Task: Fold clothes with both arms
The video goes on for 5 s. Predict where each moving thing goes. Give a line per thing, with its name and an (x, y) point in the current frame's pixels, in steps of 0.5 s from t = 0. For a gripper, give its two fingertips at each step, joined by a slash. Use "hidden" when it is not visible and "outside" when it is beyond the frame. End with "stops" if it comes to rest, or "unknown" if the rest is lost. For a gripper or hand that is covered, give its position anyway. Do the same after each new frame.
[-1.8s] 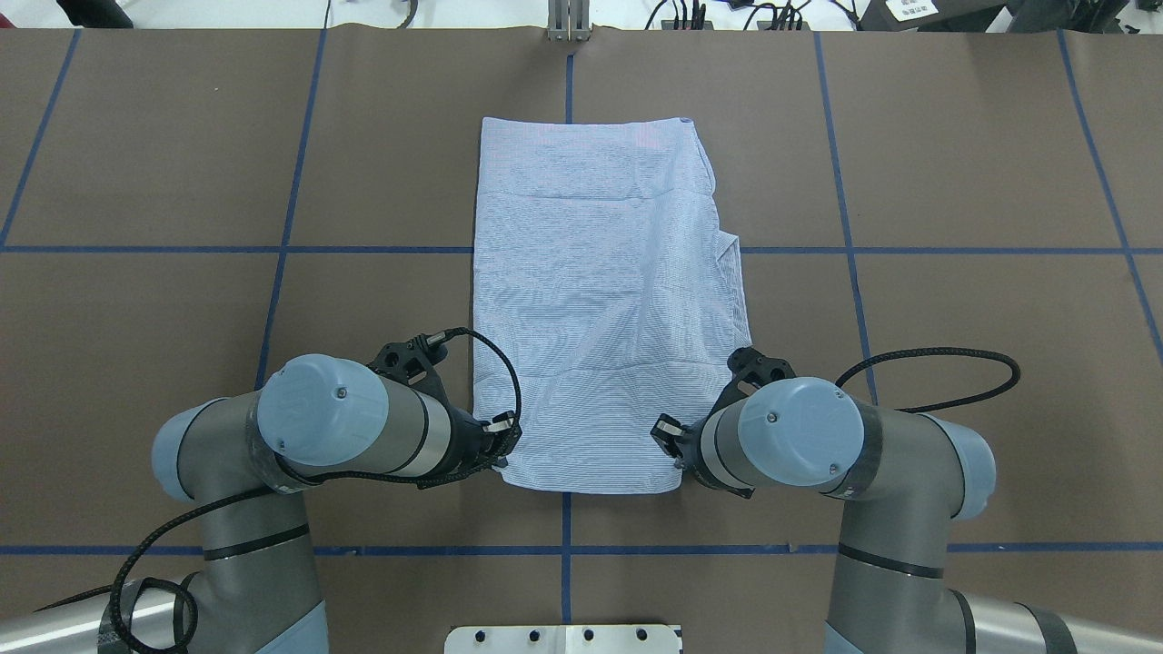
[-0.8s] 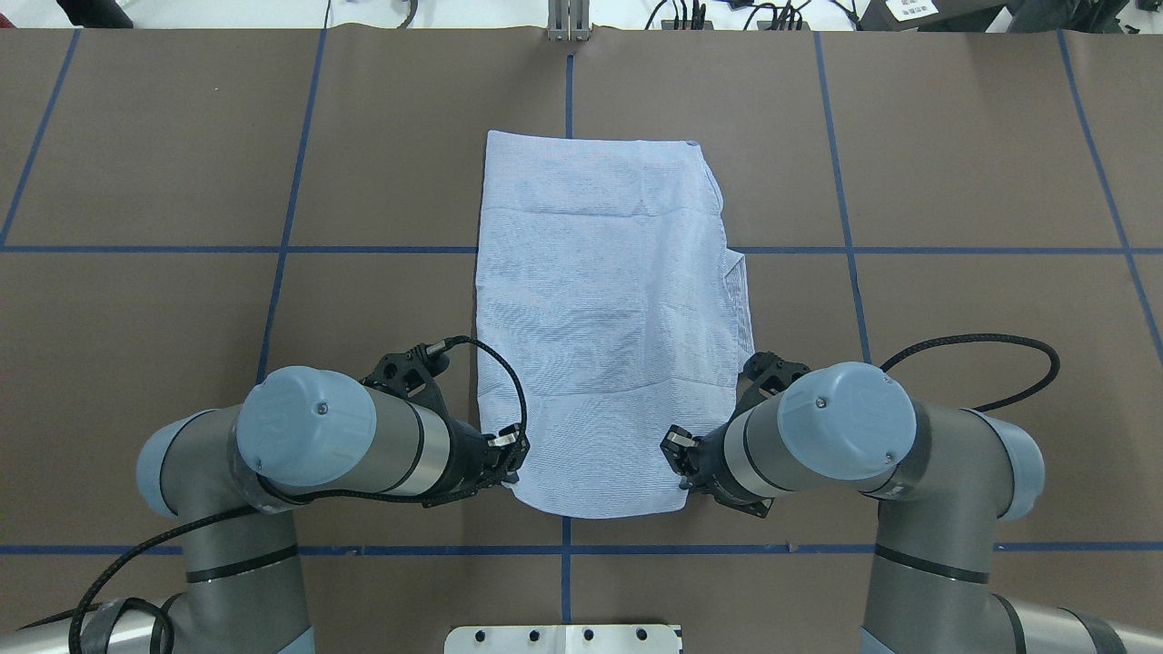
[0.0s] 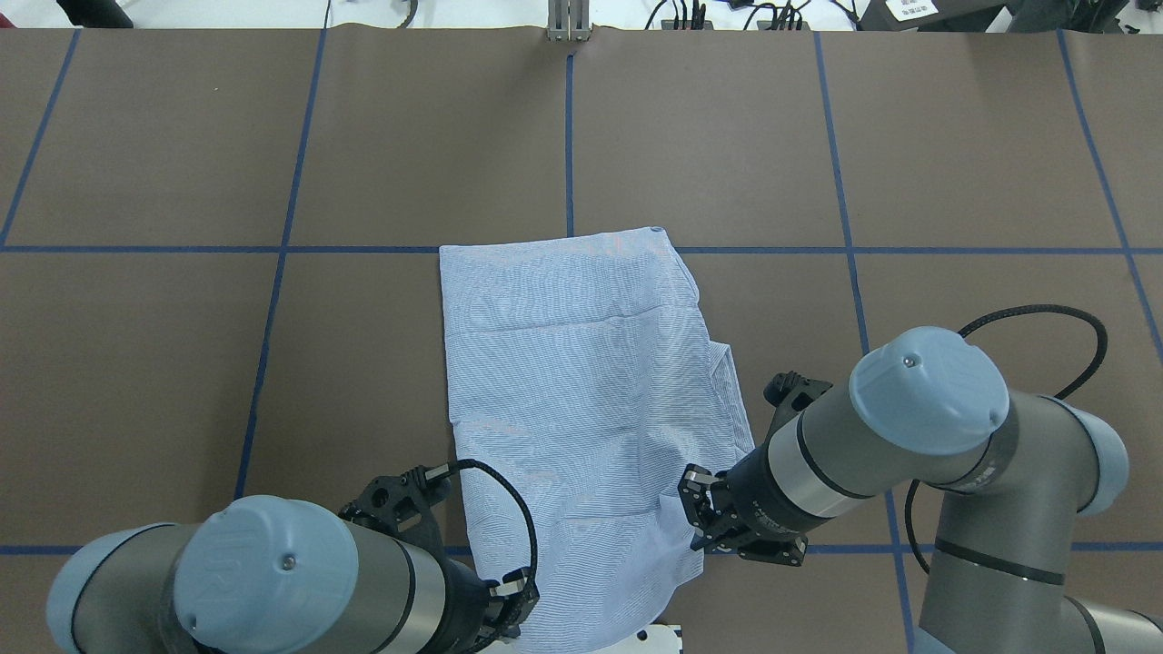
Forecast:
light blue striped shirt: (585, 432) (584, 394) (575, 359) (572, 342) (571, 330) (569, 320) (567, 311) (565, 302) stops
robot's left gripper: (512, 627)/(514, 626) (484, 492)/(485, 491) (453, 342)/(455, 341) (471, 261)/(472, 260) (461, 235)/(462, 234) (466, 228)/(467, 227) (459, 210)/(461, 209) (424, 207)/(461, 176) (386, 220)/(440, 178) (278, 217)/(341, 190) (101, 151)/(175, 147)
robot's right gripper: (696, 547)/(697, 548) (700, 448)/(700, 448) (664, 337)/(665, 337) (634, 254)/(634, 255) (637, 245)/(637, 246) (635, 245)/(636, 246) (628, 226)/(633, 230) (621, 195)/(668, 231) (607, 189)/(668, 222) (685, 176)/(751, 183) (842, 135)/(916, 120)

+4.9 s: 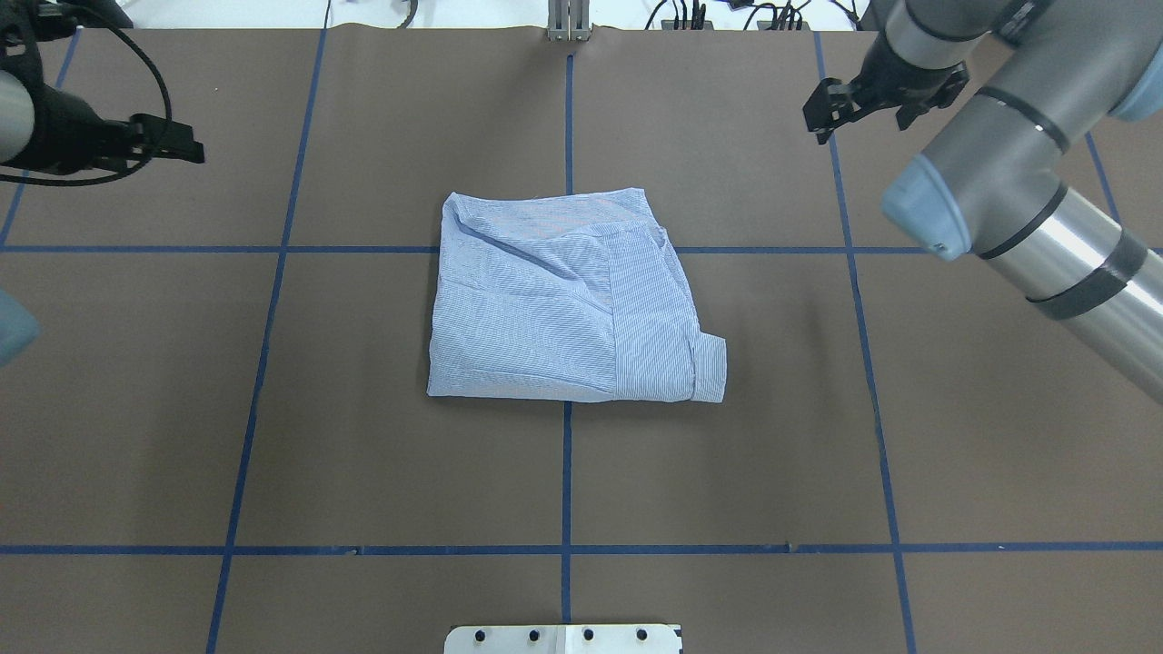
robot's left gripper: (134, 165)/(205, 157) outside/(3, 111) outside outside outside outside outside outside outside stops
robot's right gripper: (814, 141)/(888, 128) (993, 127)/(1066, 109) (1089, 145)/(1159, 125) outside outside outside outside outside outside outside outside

